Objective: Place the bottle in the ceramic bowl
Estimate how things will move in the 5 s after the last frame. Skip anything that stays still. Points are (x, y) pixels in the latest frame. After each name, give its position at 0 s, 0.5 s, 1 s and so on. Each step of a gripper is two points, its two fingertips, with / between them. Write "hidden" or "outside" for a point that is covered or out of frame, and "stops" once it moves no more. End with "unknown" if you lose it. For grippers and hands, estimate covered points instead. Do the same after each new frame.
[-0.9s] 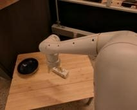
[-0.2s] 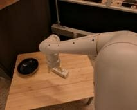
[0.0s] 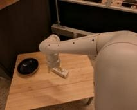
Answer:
robot's right gripper: (49, 71)/(62, 70) (49, 71)/(62, 70) (49, 71)/(62, 70) (52, 67)/(65, 63) (61, 57)/(69, 50) (64, 55)/(71, 48) (61, 70)/(68, 63) (60, 76)/(67, 69) (59, 74)/(66, 66) (62, 75)/(68, 66) (61, 76)/(67, 68)

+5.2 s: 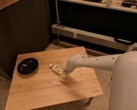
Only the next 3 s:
small white bottle: (59, 71) (54, 72) (50, 68) (46, 60) (38, 58) (29, 63) (28, 66)
robot's right gripper: (60, 77)/(65, 68) (56, 75)/(58, 71) (53, 70)/(53, 69) (52, 60)/(52, 60) (42, 58)/(42, 57) (34, 65)/(34, 63) (32, 68)/(35, 63)

